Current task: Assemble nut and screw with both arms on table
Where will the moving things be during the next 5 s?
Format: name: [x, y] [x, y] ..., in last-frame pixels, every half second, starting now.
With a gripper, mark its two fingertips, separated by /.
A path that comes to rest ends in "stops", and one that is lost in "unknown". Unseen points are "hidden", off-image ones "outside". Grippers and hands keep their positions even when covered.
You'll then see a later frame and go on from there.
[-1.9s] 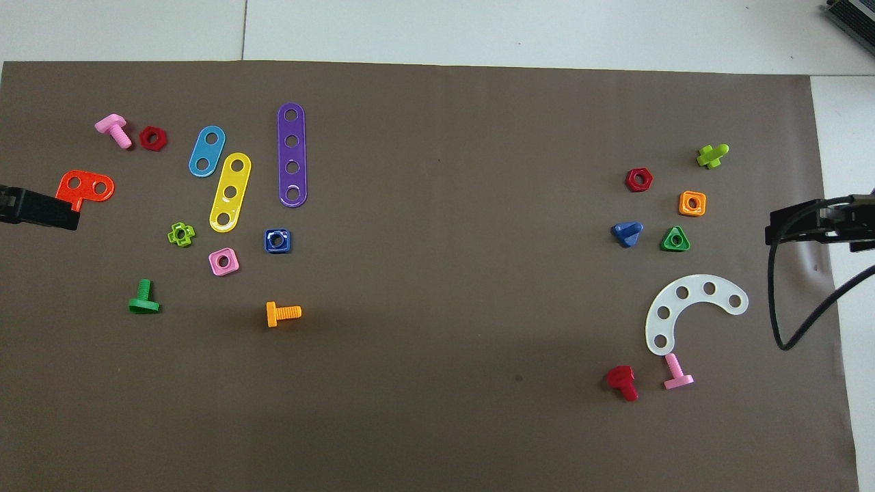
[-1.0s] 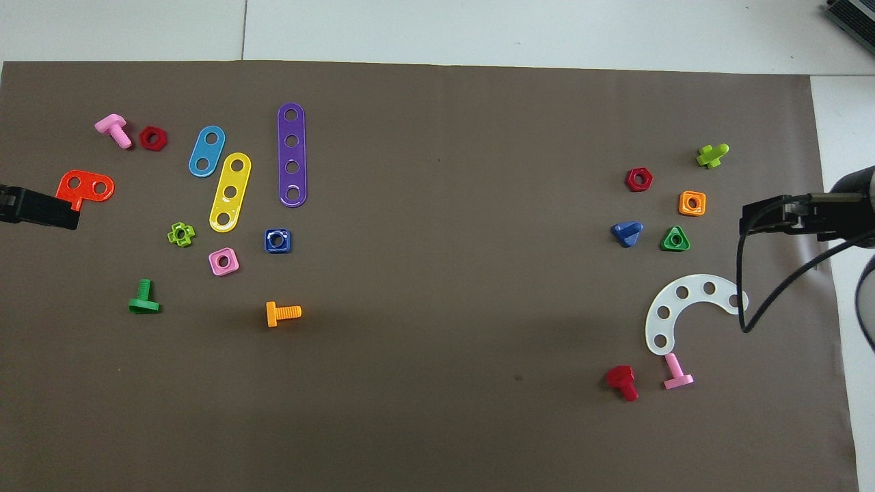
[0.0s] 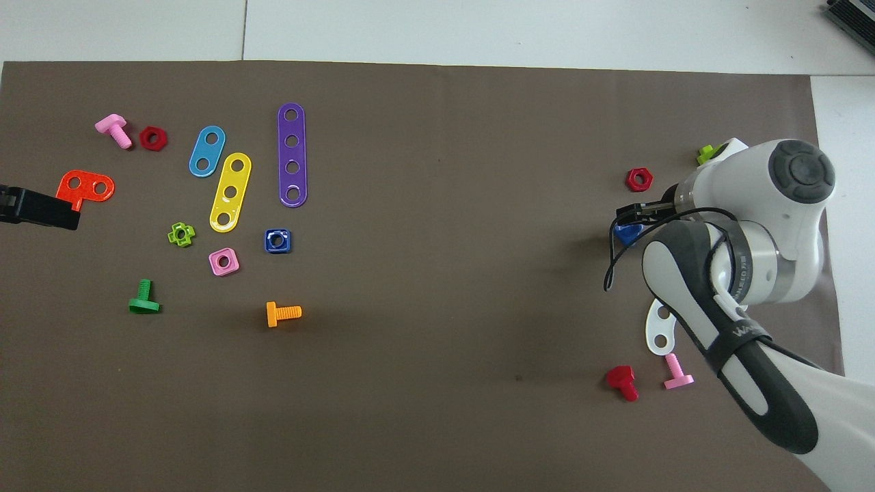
blue triangular-head screw: [626, 234] [626, 234] [626, 234] [617, 229] [575, 208] [528, 201] hidden hidden hidden hidden [392, 246]
robot's left gripper: [66, 218]/outside [66, 218]/outside [66, 218]/outside [66, 218]/outside [66, 218]/outside [66, 218]/outside [66, 218]/outside [66, 218]/outside [66, 218]/outside [82, 222]/[5, 212] [149, 222]/[80, 214]
robot's right gripper: [672, 216]/[623, 220] [655, 222]/[611, 226] [635, 224]/[620, 226] [632, 224]/[622, 225] [629, 186]/[618, 186] [497, 203]/[486, 202] [415, 219]/[405, 217] [387, 234]/[377, 232] [397, 239]/[388, 237] [410, 239]/[374, 229] [491, 187]/[437, 163]

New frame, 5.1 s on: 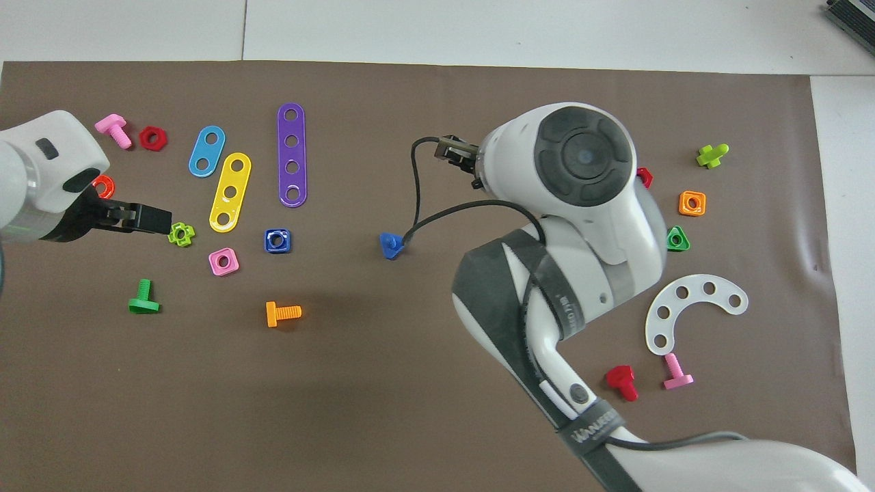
blue square nut: [278, 241] [278, 241] [278, 241] [278, 241] [275, 239] [289, 227] [332, 216] [372, 221] hidden [391, 242] [391, 245]
robot's left gripper: [161, 223]/[94, 217] [247, 224]/[192, 224] [278, 227]/[229, 226] [295, 229]/[251, 229] [287, 236]/[260, 236] [289, 212]/[265, 211] [345, 207]/[320, 206] [381, 218]/[355, 217] [395, 229]/[371, 226] [398, 238]/[374, 235] [408, 239]/[365, 234]
robot's right gripper: [514, 181]/[459, 158] [723, 167]/[655, 153] [843, 227]/[770, 219] [852, 230]/[776, 223] [862, 228]/[785, 224] [859, 223]/[778, 223] [851, 232]/[773, 231] [848, 236]/[770, 236] stops

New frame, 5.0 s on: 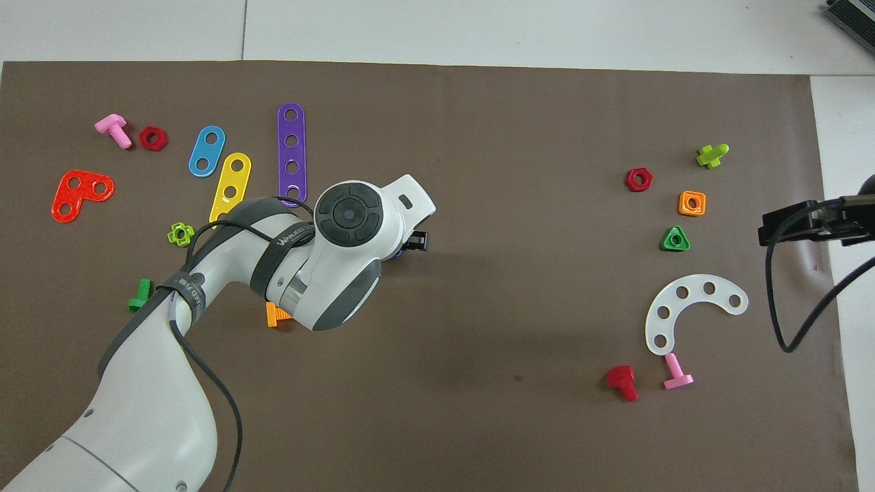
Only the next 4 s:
robot's left gripper: [408, 239]/[365, 234] [395, 236]/[343, 229] [329, 231]/[272, 222] [253, 228]/[190, 223] [148, 229]/[81, 221] [102, 216]/[28, 209] [86, 227]/[8, 219] [92, 234]/[15, 226] [78, 235]/[1, 229]

